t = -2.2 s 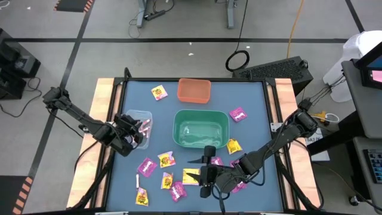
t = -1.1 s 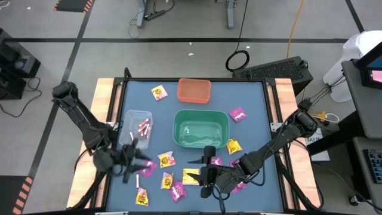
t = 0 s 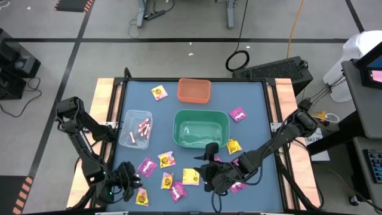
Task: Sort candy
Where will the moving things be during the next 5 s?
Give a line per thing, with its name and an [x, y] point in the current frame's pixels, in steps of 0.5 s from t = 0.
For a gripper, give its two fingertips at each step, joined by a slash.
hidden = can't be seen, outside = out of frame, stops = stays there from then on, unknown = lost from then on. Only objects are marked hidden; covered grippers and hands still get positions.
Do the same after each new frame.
pink and white candy roll: [137, 181] [139, 180] [141, 179] hidden hidden hidden hidden hidden hidden hidden [213, 153]
robot's left gripper: [140, 181]/[142, 186] [136, 184]/[139, 188] [140, 179]/[144, 183] [137, 178]/[141, 182] [138, 171]/[142, 174] [138, 173]/[143, 177] [140, 174]/[141, 175] [139, 174]/[141, 176] [160, 165]/[161, 168] [194, 169]/[194, 171] [215, 155]/[215, 157]
robot's right gripper: [194, 167]/[194, 158] [193, 165]/[193, 155] [192, 169]/[193, 160] [194, 174]/[195, 164] [194, 174]/[195, 164] [194, 174]/[194, 164] [194, 174]/[194, 164] [193, 174]/[194, 165] [194, 174]/[194, 165] [220, 179]/[220, 169] [231, 170]/[232, 161]

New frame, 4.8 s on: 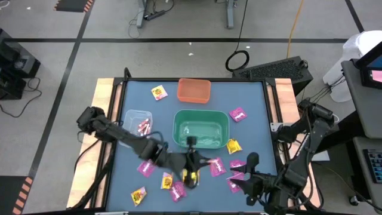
pink and white candy roll: [211, 161] [215, 141] [199, 125] [178, 121] [171, 123] [170, 126] [170, 127] [169, 128] [170, 124] [171, 121] [161, 122]
robot's left gripper: [210, 160]/[210, 163] [219, 140]/[219, 143] [198, 123]/[198, 126] [176, 122]/[176, 125] [171, 122]/[171, 125] [171, 120]/[171, 123] [171, 120]/[171, 123] [171, 125]/[170, 126] [171, 124]/[170, 127] [171, 124]/[170, 127] [159, 124]/[160, 126]
robot's right gripper: [230, 178]/[230, 169] [228, 163]/[230, 156] [215, 160]/[215, 159] [209, 152]/[209, 151] [208, 152]/[208, 152] stops

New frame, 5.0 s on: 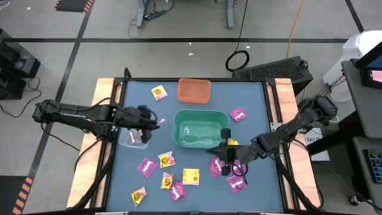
pink and white candy roll: [161, 122] [146, 125] [144, 124] stops
robot's left gripper: [159, 124]/[160, 126] [137, 121]/[139, 123] [139, 127]/[141, 128] [143, 123]/[147, 128] [148, 94]/[153, 99] [146, 89]/[152, 93] [150, 88]/[155, 91] [150, 86]/[155, 90] [151, 90]/[156, 93] [154, 94]/[155, 94] [159, 89]/[160, 89]
robot's right gripper: [206, 151]/[206, 151] [203, 152]/[203, 152] [204, 155]/[204, 155] [204, 155]/[204, 155] [203, 150]/[203, 150] [201, 144]/[201, 144] stops

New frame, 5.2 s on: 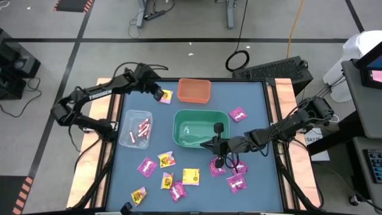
yellow and pink candy packet: [165, 96] [165, 96] [165, 96] [165, 97] [165, 91] [167, 87] [170, 90] [173, 89] [173, 93] stops
robot's left gripper: [159, 87]/[160, 87] [158, 89]/[162, 92] [160, 90]/[165, 94] [164, 95]/[164, 95] [164, 87]/[164, 88] [167, 81]/[167, 82] [171, 87]/[171, 88] stops

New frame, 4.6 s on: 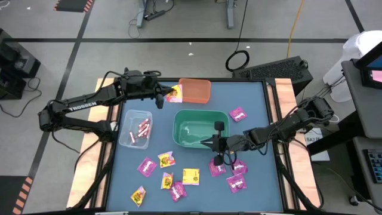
yellow and pink candy packet: [174, 93] [174, 93] [174, 92] [178, 98] [181, 87] [185, 79] [190, 82] [189, 88] stops
robot's left gripper: [173, 89]/[173, 89] [173, 88]/[173, 89] [173, 86]/[174, 87] [178, 92]/[178, 93] [183, 89]/[183, 89] [182, 74]/[182, 74] [188, 77]/[189, 78] [185, 78]/[187, 81] [186, 83]/[189, 87] [189, 112]/[190, 117] [188, 128]/[189, 134]
robot's right gripper: [201, 142]/[201, 142] [201, 142]/[201, 142] [201, 142]/[201, 142] [199, 136]/[199, 135] [200, 135]/[200, 134] [203, 125]/[203, 125] [203, 124]/[203, 124] [203, 125]/[203, 124] [217, 132]/[217, 131] [234, 154]/[234, 153] [244, 156]/[246, 149]

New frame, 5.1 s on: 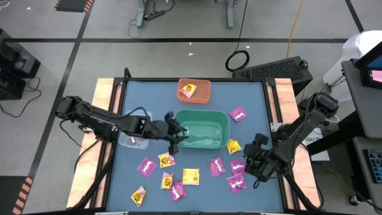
yellow candy packet: [234, 146] [234, 146] [233, 146] [233, 147] [235, 143] [243, 118] [251, 102] [255, 99] [258, 96] [250, 107] [242, 109]
robot's left gripper: [187, 130]/[188, 137] [187, 135]/[187, 141] [186, 137]/[187, 144] [186, 137]/[187, 144] [186, 137]/[186, 144] [187, 136]/[188, 143] [189, 133]/[190, 140] stops
robot's right gripper: [243, 156]/[246, 148] [240, 153]/[243, 145] [238, 150]/[240, 145] [238, 149]/[238, 149] [239, 144]/[239, 144] [249, 114]/[249, 114] [250, 111]/[250, 111] [257, 99]/[257, 99] [255, 99]/[255, 99] [249, 105]/[249, 105] [245, 105]/[245, 105]

